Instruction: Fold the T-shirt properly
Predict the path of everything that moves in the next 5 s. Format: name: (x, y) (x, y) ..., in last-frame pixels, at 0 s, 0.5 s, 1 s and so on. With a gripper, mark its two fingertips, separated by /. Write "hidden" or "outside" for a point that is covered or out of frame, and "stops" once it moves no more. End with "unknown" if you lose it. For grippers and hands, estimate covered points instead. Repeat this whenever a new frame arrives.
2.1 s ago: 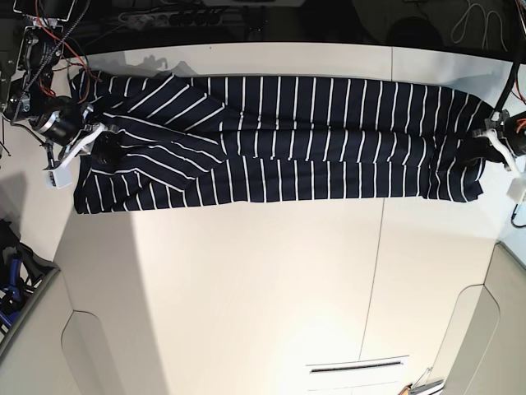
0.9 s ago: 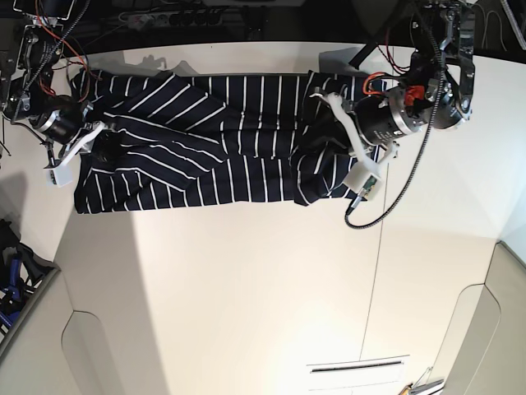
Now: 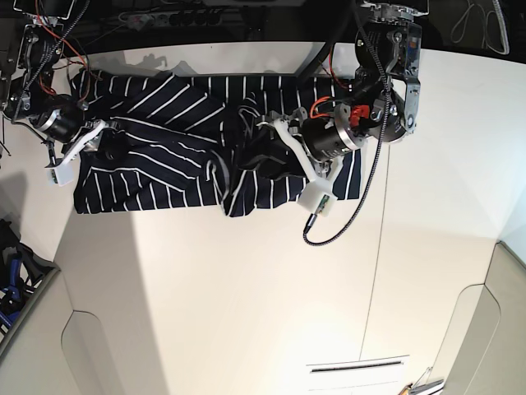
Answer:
navy T-shirt with white stripes: (216, 141) (216, 141) (216, 141) (210, 140) (177, 137) (130, 145) (121, 153) (146, 156) (163, 153) (167, 152) (171, 152)
robot's left gripper: (256, 172)/(235, 160) (233, 149)/(213, 134) (239, 149)/(218, 134) (241, 152)/(219, 136) (237, 151)/(223, 140) (254, 150)/(241, 138) (270, 140)/(256, 129) (270, 142)/(256, 131) (266, 143)/(252, 133) (253, 148)/(240, 135) (281, 162)/(266, 151)
robot's right gripper: (127, 157)/(115, 157) (101, 168)/(87, 166) (87, 160)/(67, 154) (136, 153)/(116, 150) (112, 145)/(110, 145) (23, 165)/(21, 165) (15, 207)/(12, 207) (117, 192)/(114, 193) (210, 133)/(189, 159) (221, 126)/(202, 157) (221, 153)/(203, 185)

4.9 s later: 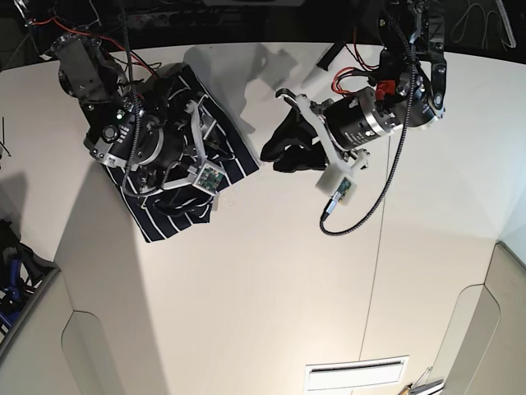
navy T-shirt with white stripes: (171, 152) (171, 152) (175, 156) (185, 154) (191, 154) stops
robot's left gripper: (273, 162)/(259, 150) (287, 157)/(272, 146) (293, 164)/(278, 153) (322, 173)/(307, 163) (320, 172)/(305, 161) (345, 173)/(330, 164) (372, 171)/(358, 163) (373, 170)/(359, 162) (373, 170)/(359, 162) (361, 170)/(360, 169) (271, 135)/(270, 133)
robot's right gripper: (216, 149)/(197, 181) (240, 150)/(222, 184) (261, 140)/(244, 174) (284, 151)/(264, 186) (242, 130)/(228, 165) (295, 101)/(284, 137) (299, 167)/(284, 192) (207, 204)/(207, 204) (233, 106)/(232, 107) (261, 142)/(260, 142) (150, 238)/(149, 238)

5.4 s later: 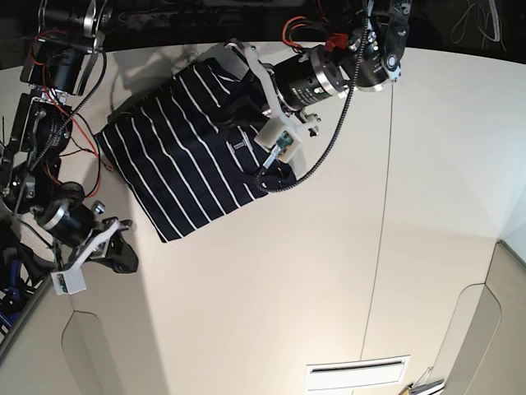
navy T-shirt with white stripes: (193, 152) (194, 152) (195, 151) (202, 156) (209, 162) (211, 165) (211, 165) (213, 169) (225, 178) (236, 172) (237, 168)
robot's left gripper: (212, 115)/(211, 114) (202, 92)/(201, 91) (207, 100)/(206, 99) (227, 110)/(226, 109) (287, 175)/(286, 175) (272, 186)/(271, 185) (247, 108)/(246, 107) (239, 100)/(238, 99) (267, 164)/(267, 164) (291, 185)/(290, 185) (314, 198)/(313, 198)
robot's right gripper: (136, 268)/(136, 268) (150, 247)/(150, 247) (151, 246)/(150, 246) (150, 247)/(150, 246) (153, 246)/(153, 246) (156, 227)/(155, 227) (153, 245)/(153, 245) (177, 229)/(177, 229) (179, 207)/(179, 207) (197, 172)/(197, 172) (175, 171)/(175, 171)

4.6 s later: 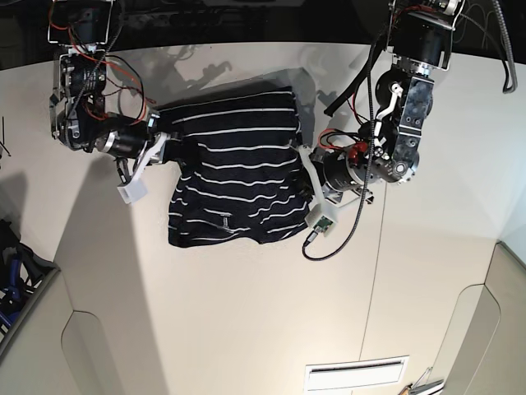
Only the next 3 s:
robot's left gripper: (291, 185)/(290, 185) (326, 199)/(325, 198) (355, 124)/(354, 124) (375, 14)/(374, 13) outside outside outside
robot's right gripper: (201, 163)/(201, 163) (159, 172)/(159, 172) (101, 125)/(100, 125) (108, 52)/(108, 52) outside outside outside

